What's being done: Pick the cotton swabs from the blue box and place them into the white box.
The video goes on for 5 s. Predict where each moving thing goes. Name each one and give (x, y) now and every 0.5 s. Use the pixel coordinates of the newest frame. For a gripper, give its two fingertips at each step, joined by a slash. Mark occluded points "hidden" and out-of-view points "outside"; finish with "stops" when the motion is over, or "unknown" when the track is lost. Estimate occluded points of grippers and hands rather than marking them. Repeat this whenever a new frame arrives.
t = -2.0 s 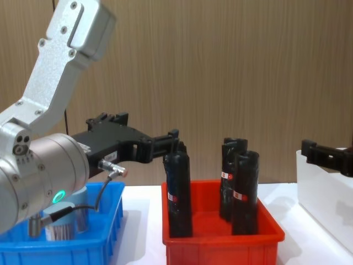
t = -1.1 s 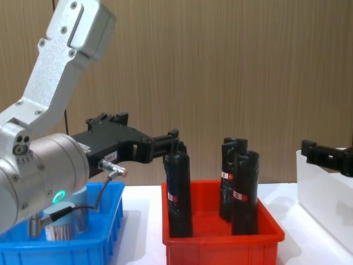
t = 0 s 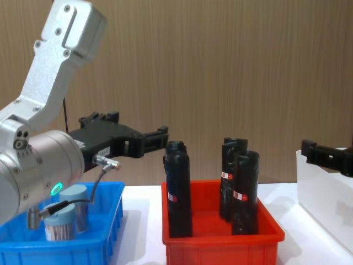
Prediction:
cotton swab jar with blue lid: (60, 226) (60, 226) (60, 226) (60, 226) (60, 226) (60, 226) (60, 226) (62, 226) (67, 221) (80, 190) (114, 149)
left gripper: (114, 119)/(164, 136) (94, 138)/(142, 151) (70, 163)/(118, 170) (44, 179)/(93, 184) (26, 190)/(74, 193) (29, 198)/(74, 201) (37, 205)/(80, 208) (49, 210)/(88, 213) (56, 207)/(88, 211) (73, 174)/(102, 179) (109, 132)/(138, 137)

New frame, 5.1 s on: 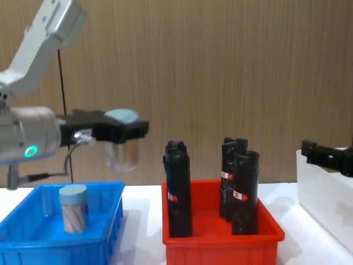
cotton swab jar with blue lid: (122, 140) (172, 111) (214, 100) (233, 97) (239, 96) stops
left gripper: (117, 123)/(146, 129) (172, 92)/(196, 93) (216, 78)/(238, 77) (237, 74)/(258, 72) (242, 72)/(263, 70) stops
right gripper: (306, 149)/(352, 140) (306, 149)/(352, 140) (306, 149)/(352, 140) (305, 150)/(352, 141) (300, 150)/(347, 140) (286, 151)/(333, 137) (264, 142)/(310, 127) (247, 136)/(292, 122) (231, 133)/(277, 118) (218, 129)/(264, 114) (217, 124)/(263, 110)

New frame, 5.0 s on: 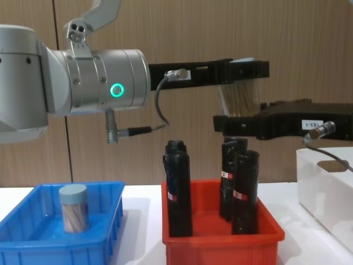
cotton swab jar with blue lid: (239, 96) (238, 95) (241, 93) (253, 98) (266, 106) (291, 117) (318, 128) (345, 140) (352, 150) hidden hidden
left gripper: (245, 72)/(266, 69) (244, 71)/(265, 69) (231, 72)/(271, 68) (227, 72)/(272, 68) stops
right gripper: (217, 124)/(263, 110) (221, 120)/(246, 111) (224, 116)/(246, 109) (237, 121)/(258, 113) (251, 128)/(273, 120) (280, 136)/(296, 128) (311, 145)/(322, 137) (343, 153)/(348, 146) (352, 166)/(352, 158) (352, 173)/(352, 163) (352, 171)/(352, 162)

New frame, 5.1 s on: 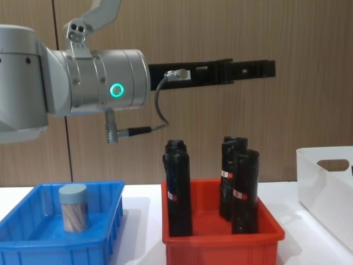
left gripper: (227, 72)/(272, 68) (227, 72)/(272, 68) (226, 74)/(271, 71) (211, 86)/(256, 87) (178, 106)/(225, 115) (146, 117)/(195, 134) (127, 120)/(178, 139) (124, 120)/(175, 139) stops
right gripper: (352, 171)/(352, 161) (352, 170)/(352, 160) (352, 169)/(352, 160) (348, 169)/(352, 159) (336, 167)/(352, 157) (321, 162)/(352, 152) (310, 154)/(352, 145) (305, 150)/(352, 141) (303, 154)/(351, 144) (301, 158)/(348, 148) (286, 161)/(329, 151)

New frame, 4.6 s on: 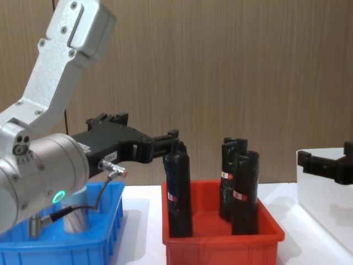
black trash bag roll: (245, 195) (245, 195) (245, 195) (245, 195) (244, 195) (244, 194) (244, 194) (240, 194) (236, 194) (236, 193) (241, 171)
right gripper: (301, 159)/(348, 149) (282, 162)/(324, 152) (263, 164)/(299, 155) (255, 165)/(289, 156) (250, 166)/(281, 156) (245, 166)/(274, 157) (235, 166)/(262, 157) (223, 165)/(250, 157) (221, 163)/(243, 156) (226, 160)/(240, 153) (236, 135)/(249, 130)

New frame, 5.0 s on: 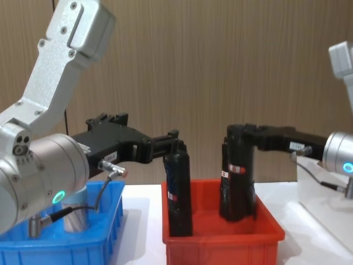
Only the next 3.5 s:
black trash bag roll: (241, 171) (276, 136) (311, 101) (351, 86) hidden hidden hidden hidden
right gripper: (236, 135)/(249, 130) (273, 98)/(287, 93) (310, 62)/(325, 56) outside outside outside outside outside

